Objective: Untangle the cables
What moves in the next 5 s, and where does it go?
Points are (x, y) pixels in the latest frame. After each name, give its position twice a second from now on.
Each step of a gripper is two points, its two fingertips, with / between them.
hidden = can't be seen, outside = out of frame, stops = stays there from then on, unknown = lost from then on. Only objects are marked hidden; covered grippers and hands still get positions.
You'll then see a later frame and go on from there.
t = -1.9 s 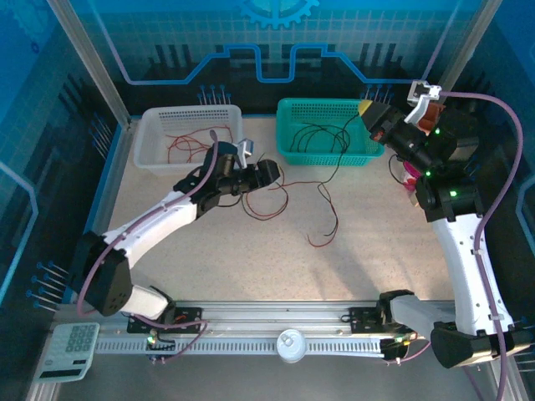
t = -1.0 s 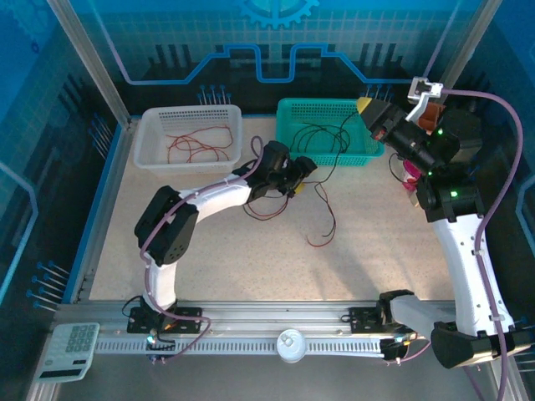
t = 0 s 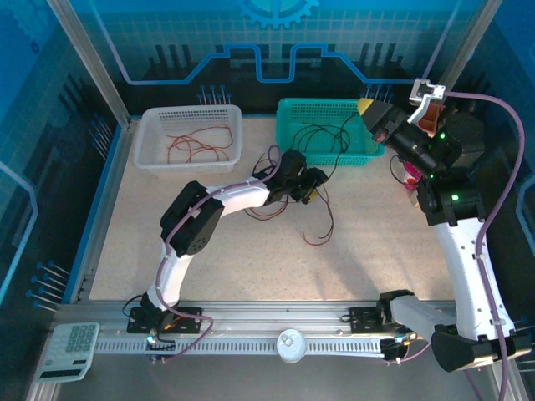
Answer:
red cable: (320, 203) (319, 204) (295, 175) (265, 140) (237, 109) (206, 104) (147, 98) (151, 93) (155, 92) (160, 97) (176, 121)
black cable: (331, 174) (332, 175) (325, 172) (316, 167) (306, 163) (306, 155) (356, 168) (392, 162) (366, 177) (381, 175) (367, 178)
robot's left gripper: (317, 193)/(326, 182) (324, 187)/(324, 186) (319, 135)/(320, 135) (277, 75)/(277, 75) (207, 59)/(207, 59) (164, 59)/(164, 59) (128, 71)/(128, 71) (134, 70)/(134, 70) (144, 67)/(144, 67) (152, 74)/(152, 74) (172, 95)/(173, 95)
robot's right gripper: (361, 102)/(361, 102) (363, 103)/(363, 103) (387, 122)/(387, 122) (389, 139)/(389, 139) (397, 143)/(397, 143) (406, 138)/(406, 138) (416, 136)/(416, 136) (422, 129)/(422, 129) (419, 118)/(419, 119) (417, 115)/(417, 116) (415, 114)/(415, 114)

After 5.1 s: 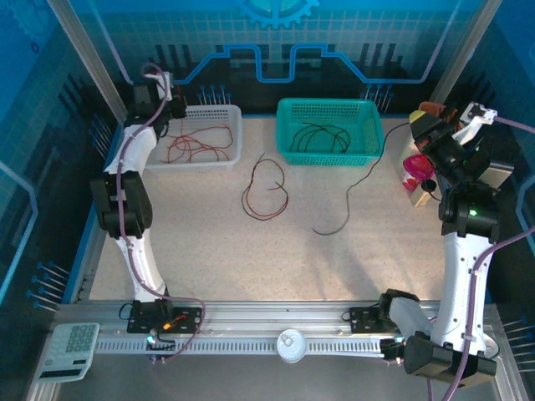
red cable: (180, 127) (184, 134) (187, 142) (189, 145) stops
black cable: (362, 180) (367, 180) (372, 181) (359, 178) (334, 171) (314, 167) (296, 172) (302, 166) (301, 158) (299, 148) (303, 135)
robot's left gripper: (181, 101)/(182, 101) (191, 118)/(200, 116) (179, 111)/(192, 107) (195, 110)/(208, 106) (261, 144)/(272, 150) (295, 161)/(304, 175) (299, 160)/(306, 168) (303, 162)/(303, 162) (290, 137)/(290, 137) (286, 119)/(286, 119) (290, 105)/(290, 105)
robot's right gripper: (414, 114)/(414, 114) (411, 114)/(412, 114) (410, 114)/(410, 115) (401, 112)/(401, 113) (371, 99)/(371, 99) (332, 96)/(333, 96) (317, 95)/(318, 96) (338, 95)/(338, 95) (360, 125)/(360, 125) (342, 164)/(342, 164) (337, 160)/(341, 163)

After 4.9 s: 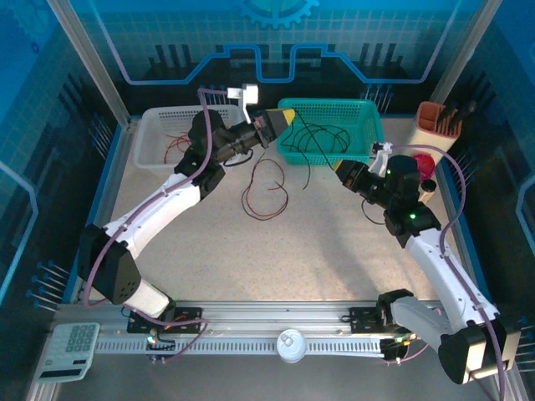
black cable: (303, 142) (303, 112) (302, 104) (309, 105) (315, 115) (316, 127) (315, 134) stops
robot's left gripper: (291, 111)/(291, 111) (291, 87)/(291, 87) (288, 73)/(288, 73) (301, 80)/(301, 80) (319, 84)/(319, 84) (314, 112)/(314, 112) (298, 118)/(312, 115) (282, 109)/(300, 107) (260, 105)/(282, 107) (236, 173)/(255, 176) (237, 184)/(251, 187)
robot's right gripper: (336, 164)/(337, 165) (350, 155)/(362, 166) (360, 159)/(373, 170) (361, 161)/(374, 172) (358, 162)/(371, 173) (358, 159)/(372, 170) (361, 154)/(374, 165) (362, 149)/(376, 160) (361, 148)/(375, 159) (331, 158)/(345, 166) (319, 163)/(334, 170)

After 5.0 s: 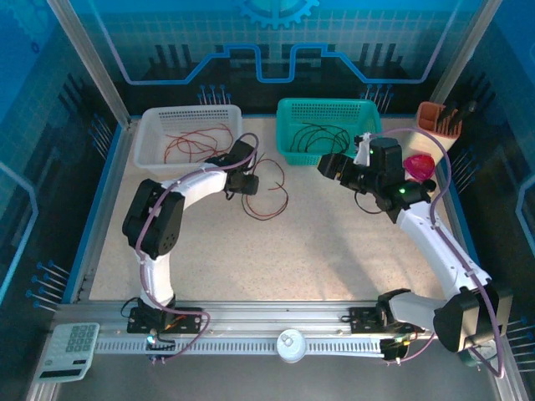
red cable: (267, 189) (267, 189) (267, 183) (265, 163) (273, 167) (282, 171) (284, 166) (282, 156) (280, 145) (268, 155) (275, 150)
black cable: (262, 192) (263, 192) (266, 187) (265, 170) (272, 175) (278, 180) (280, 177) (278, 169) (276, 161) (266, 178) (278, 165)
robot's left gripper: (237, 184)/(251, 187) (242, 188)/(252, 190) (248, 188)/(248, 188) (255, 166)/(255, 166) (266, 170)/(267, 170) (270, 173)/(271, 173) (247, 152)/(266, 161) (242, 132)/(261, 132) (266, 126)/(279, 130) (283, 123)/(292, 131) (281, 126)/(281, 126)
robot's right gripper: (319, 163)/(334, 170) (319, 163)/(333, 170) (312, 164)/(327, 170) (298, 156)/(311, 162) (293, 125)/(307, 131) (296, 121)/(297, 122) (296, 116)/(296, 116) (296, 100)/(296, 100) (282, 99)/(282, 99) (265, 108)/(265, 108) (290, 99)/(290, 99)

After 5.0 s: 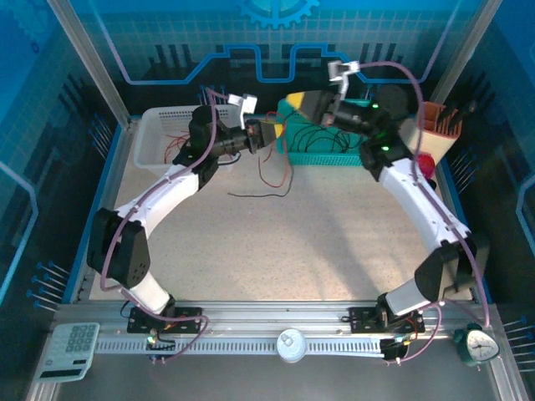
red cable: (275, 150) (257, 100) (206, 95) (198, 101) (194, 122) (195, 145) stops
black cable: (278, 165) (336, 114) (370, 169) (362, 167) (339, 147) (322, 101) (323, 112) (324, 124) (314, 137) (314, 143) (314, 143)
robot's left gripper: (281, 126)/(282, 126) (213, 108)/(213, 107) (170, 83)/(170, 83) (167, 80)/(167, 80) (162, 107)/(162, 106) (147, 121)/(173, 111) (148, 113)/(174, 101) (158, 98)/(185, 87) (169, 101)/(196, 91) (167, 118)/(195, 108) (167, 137)/(195, 128)
robot's right gripper: (289, 99)/(289, 99) (382, 88)/(382, 89) (401, 100)/(401, 101) (403, 99)/(403, 100) (358, 62)/(359, 63) (337, 23)/(338, 23) (323, 35)/(323, 35) (333, 76)/(334, 76) (318, 107)/(342, 115) (335, 96)/(361, 105) (332, 129)/(357, 138)

